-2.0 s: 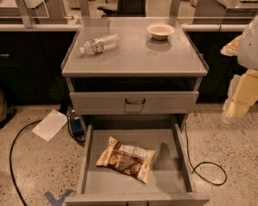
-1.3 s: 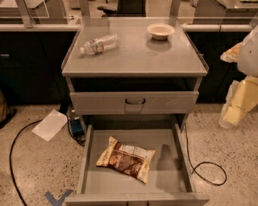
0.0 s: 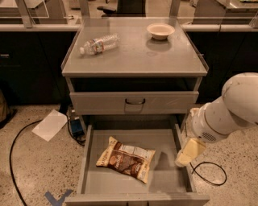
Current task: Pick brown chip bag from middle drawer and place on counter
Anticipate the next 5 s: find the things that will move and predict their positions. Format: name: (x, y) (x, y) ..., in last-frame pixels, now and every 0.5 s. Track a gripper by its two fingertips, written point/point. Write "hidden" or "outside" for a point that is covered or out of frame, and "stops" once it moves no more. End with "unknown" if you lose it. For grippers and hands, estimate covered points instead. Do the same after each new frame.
robot gripper with yellow fingers: (179, 164)/(192, 111) (160, 165)/(176, 115) (137, 167)/(156, 121) (127, 169)/(144, 127) (123, 171)/(139, 132) (120, 176)/(136, 139) (113, 183)/(128, 148) (112, 184)/(126, 149) (111, 184)/(124, 151) (115, 178)/(130, 147) (120, 172)/(135, 143)

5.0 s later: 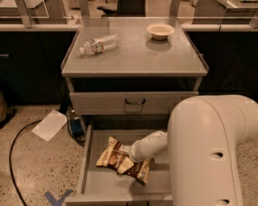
brown chip bag: (126, 160) (125, 160) (123, 161) (122, 156) (122, 151) (120, 140) (116, 116) (115, 119) (116, 109) (118, 91) (122, 65)
robot gripper with yellow fingers: (120, 172)/(135, 143) (118, 177)/(131, 152) (119, 171)/(126, 157) (119, 163)/(125, 152) (119, 155)/(123, 146) (118, 142)/(122, 135) (114, 120)/(119, 113) (113, 122)/(118, 115) (114, 112)/(118, 105) (116, 94)/(120, 88) (120, 70)/(124, 63)

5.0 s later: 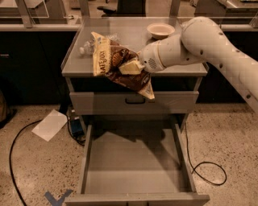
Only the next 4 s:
brown chip bag: (122, 65) (122, 61) (124, 42) (127, 26) (133, 23) (133, 32) (133, 40) (132, 42) (131, 45)
robot gripper with yellow fingers: (120, 70)/(124, 63) (120, 66)/(124, 59) (121, 47)/(125, 40) (125, 30)/(129, 25) (131, 27)/(134, 22) (130, 36)/(134, 30) (130, 43)/(133, 36) (129, 44)/(133, 35) (127, 46)/(133, 32)

